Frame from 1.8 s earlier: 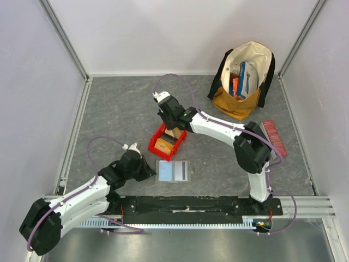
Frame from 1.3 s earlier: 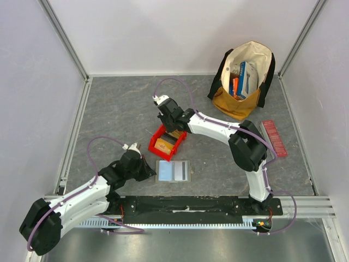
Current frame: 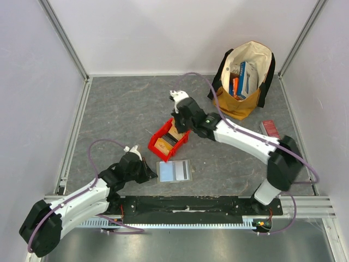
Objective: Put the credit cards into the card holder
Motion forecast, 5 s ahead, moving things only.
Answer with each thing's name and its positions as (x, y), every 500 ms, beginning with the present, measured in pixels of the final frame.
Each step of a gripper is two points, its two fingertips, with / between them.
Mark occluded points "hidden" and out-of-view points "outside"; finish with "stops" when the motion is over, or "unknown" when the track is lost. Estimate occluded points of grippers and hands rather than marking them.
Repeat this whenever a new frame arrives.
orange credit card: (176, 131) (184, 154) (187, 168) (182, 169) (177, 167) (180, 168) (180, 168) (179, 169) (179, 168) (180, 168) (178, 171)
robot's right gripper: (176, 125)/(176, 125) (188, 159)/(188, 159) (185, 162)/(185, 162) (181, 167)/(181, 167) (176, 164)/(176, 164) (180, 161)/(180, 161) (179, 165)/(179, 165) (177, 166)/(177, 166) (177, 167)/(177, 167) (179, 165)/(179, 165) (176, 169)/(176, 169)

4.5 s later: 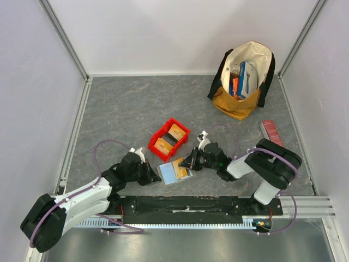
grey folding card holder: (176, 171) (177, 173) (177, 173) (183, 172) (189, 171) (195, 171) (200, 170) (197, 171) (196, 172) stops
orange credit card: (180, 168) (178, 171) (177, 171) (182, 171) (187, 171) (194, 171) (199, 171) (194, 172) (190, 174) stops
robot's left gripper: (161, 179)/(161, 179) (161, 179)/(161, 179) (161, 179)/(161, 179) (161, 179)/(161, 179) (161, 179)/(161, 179) (165, 176)/(170, 174) (170, 176)/(174, 174) (176, 175)/(180, 174) (180, 175)/(182, 174) (179, 175)/(179, 175) (172, 175)/(173, 175)
robot's right gripper: (179, 165)/(179, 165) (176, 169)/(176, 169) (176, 169)/(176, 169) (176, 166)/(184, 167) (178, 166)/(189, 166) (183, 167)/(194, 167) (190, 165)/(205, 165) (186, 168)/(197, 168) (186, 170)/(193, 170) (185, 165)/(196, 165) (195, 161)/(208, 160)

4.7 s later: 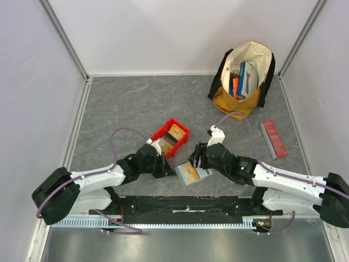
grey folding card holder: (194, 171) (194, 171) (194, 171) (194, 171) (191, 172) (193, 171) (197, 170) (201, 170) (204, 169) stops
robot's left gripper: (176, 174)/(176, 174) (171, 176)/(174, 175) (171, 178)/(175, 178) (172, 180)/(176, 179) (173, 180)/(181, 177) (177, 178)/(182, 176) (188, 169)/(192, 168) (202, 166)/(205, 166) (202, 173)/(204, 173) (202, 173)/(204, 173) (199, 173)/(202, 173)
robot's right gripper: (189, 158)/(200, 157) (199, 164)/(213, 162) (207, 160)/(214, 159) (210, 162)/(210, 162) (206, 166)/(206, 166) (205, 169)/(205, 169) (203, 169)/(203, 169) (206, 169)/(206, 169) (213, 166)/(213, 166) (207, 167)/(208, 167) (207, 162)/(211, 162)

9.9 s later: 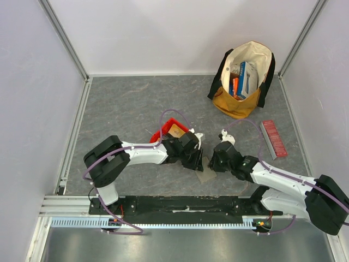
grey folding card holder: (205, 170) (205, 170) (205, 170) (204, 171) (204, 174) stops
robot's left gripper: (199, 170)/(203, 170) (199, 170)/(202, 170) (199, 170)/(202, 170) (199, 170)/(202, 171) (200, 170)/(202, 171) (200, 170)/(203, 170) (200, 170)/(202, 170) (200, 170)/(202, 170) (200, 170)/(202, 170) (200, 169)/(202, 170) (192, 157)/(205, 161)
robot's right gripper: (209, 165)/(209, 165) (207, 165)/(207, 165) (207, 166)/(207, 166) (206, 169)/(206, 169) (207, 173)/(207, 173) (206, 177)/(207, 177) (205, 177)/(207, 177) (206, 176)/(207, 176) (206, 175)/(206, 175) (206, 173)/(207, 173) (207, 152)/(222, 154)

